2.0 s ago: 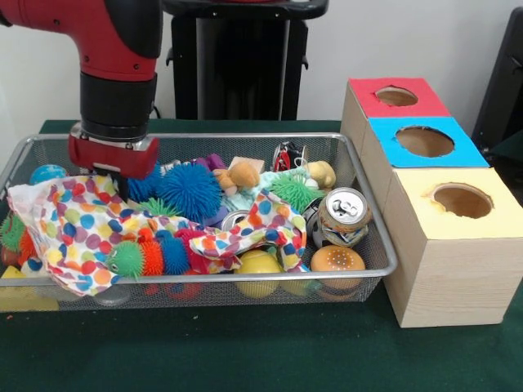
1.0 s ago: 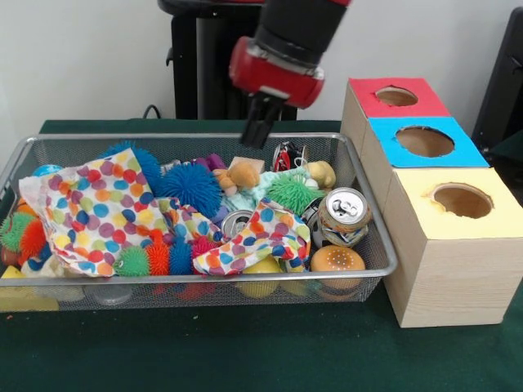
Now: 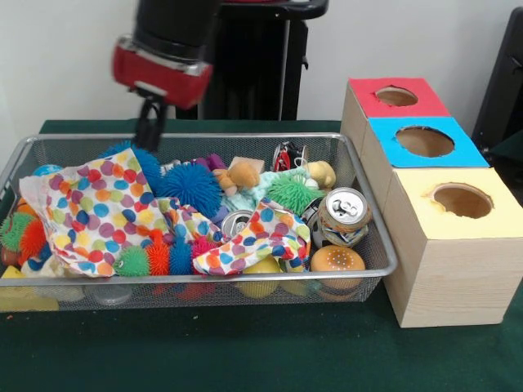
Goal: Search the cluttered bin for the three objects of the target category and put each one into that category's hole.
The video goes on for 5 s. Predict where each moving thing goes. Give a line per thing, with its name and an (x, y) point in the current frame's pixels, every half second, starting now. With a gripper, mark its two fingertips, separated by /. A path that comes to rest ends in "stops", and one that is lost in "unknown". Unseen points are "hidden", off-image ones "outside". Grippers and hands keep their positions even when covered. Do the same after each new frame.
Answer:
polka-dot tissue paper sheet: (92, 213) (92, 213) (92, 213) (93, 217) (96, 222) (98, 225) (103, 227) (105, 228) (103, 230) (109, 231) (109, 232)
gripper: (142, 147)/(142, 147) (80, 152)/(80, 152) (100, 162)/(100, 162) (116, 190)/(116, 190) (121, 212)/(121, 212) (120, 218)/(120, 218) (127, 222)/(127, 222) (131, 225)/(131, 225) (134, 231)/(104, 225) (141, 235)/(111, 231) (129, 238)/(127, 237)

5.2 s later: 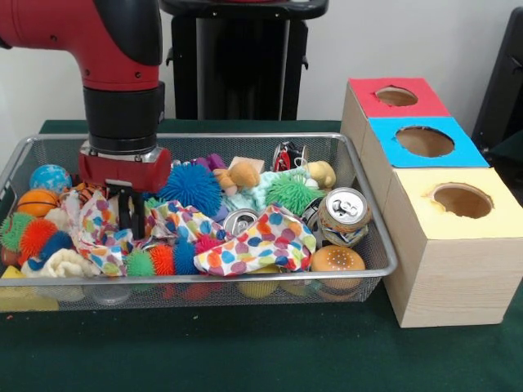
polka-dot tissue paper sheet: (109, 232) (128, 217) (172, 159) (163, 137) (146, 129) (189, 131) (196, 181) (192, 232) stops
gripper: (127, 238)/(127, 238) (139, 226)/(139, 226) (182, 158)/(182, 158) (177, 130)/(177, 130) (159, 123)/(159, 123) (198, 125)/(198, 125) (205, 125)/(205, 125) (197, 124)/(162, 110) (182, 121)/(147, 106) (143, 135)/(107, 120) (105, 149)/(70, 134)

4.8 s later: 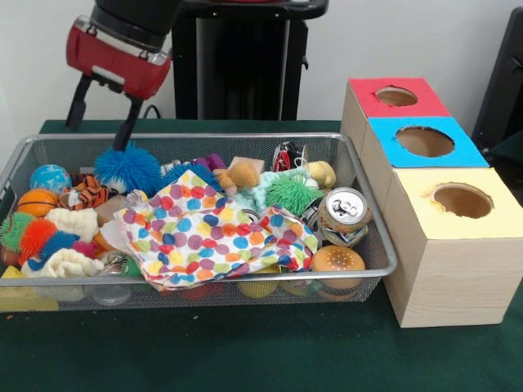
gripper: (108, 144)/(72, 130) (116, 154)/(83, 141) (134, 166)/(102, 155) (125, 178)/(94, 167) (122, 189)/(91, 178) (125, 206)/(95, 197) (113, 226)/(84, 218) (92, 256)/(62, 248) (90, 259)/(60, 251) (77, 261)/(76, 261) (83, 270)/(83, 270)

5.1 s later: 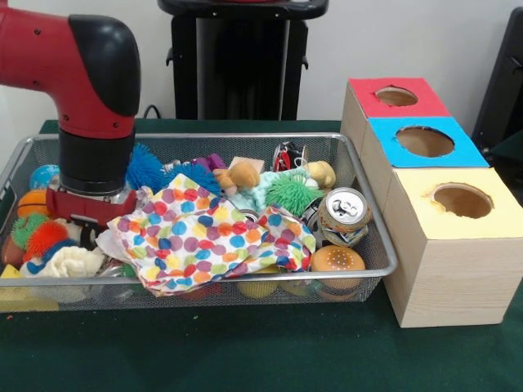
polka-dot tissue paper sheet: (185, 235) (195, 240) (199, 238) (198, 235) (199, 232) (205, 232) (203, 236) (199, 241) stops
cream knitted cloth: (66, 262) (84, 255) (106, 237) (112, 227) (116, 219) (124, 213) (116, 217) (109, 219) (111, 216) (113, 214) (116, 212)
multicolored spiky caterpillar toy: (53, 243) (81, 238) (128, 219) (148, 207) (155, 200) (164, 195) (157, 193) (150, 188) (156, 183) (161, 180) (165, 178)
crumpled polka-dot tissue paper: (172, 220) (188, 212) (204, 197) (211, 189) (216, 186) (225, 183) (225, 183) (226, 182) (230, 182) stops
gripper: (86, 269)/(86, 269) (130, 223)/(130, 223) (173, 159)/(173, 159) (153, 142)/(153, 142) (149, 125)/(149, 125) (184, 125)/(184, 125) (159, 127)/(159, 127) (127, 120)/(127, 120) (148, 119)/(148, 119) (160, 119)/(160, 119) (167, 116)/(167, 116)

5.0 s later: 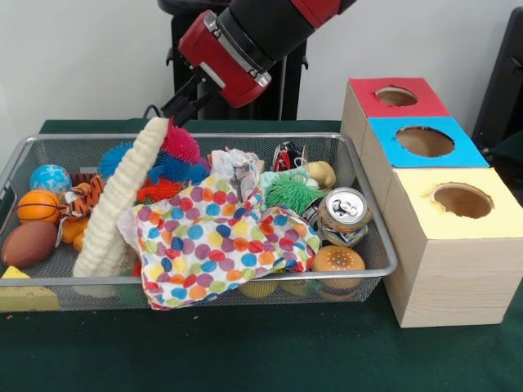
polka-dot tissue paper sheet: (199, 243) (199, 243) (190, 249) (186, 252) stops
cream knitted cloth: (116, 212) (115, 210) (90, 233) stops
multicolored spiky caterpillar toy: (165, 178) (167, 175) (131, 220) (122, 247) stops
crumpled polka-dot tissue paper: (233, 182) (233, 182) (217, 189) stops
gripper: (167, 116)/(167, 116) (165, 109)/(165, 109) (184, 119)/(159, 92) (177, 115)/(151, 87) (78, 115)/(50, 91) (15, 103)/outside (48, 118)/(23, 99) (75, 126)/(46, 108) (80, 127)/(51, 109) (91, 132)/(63, 116) (103, 145)/(76, 130)

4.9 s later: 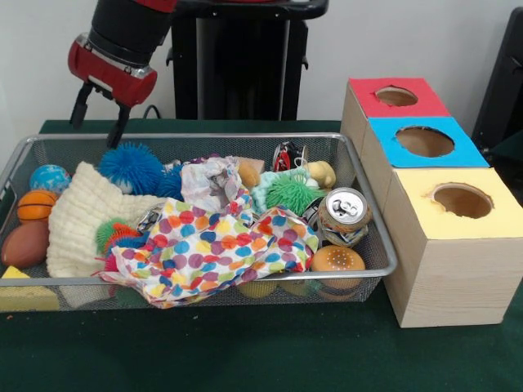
gripper: (100, 142)/(73, 127) (118, 155)/(91, 143) (134, 172)/(107, 162) (144, 194)/(117, 186) (149, 201)/(122, 194) (167, 191)/(140, 184) (163, 186)/(136, 178) (158, 187)/(131, 179) (135, 182)/(135, 182) (133, 182)/(133, 182) (124, 156)/(124, 156)

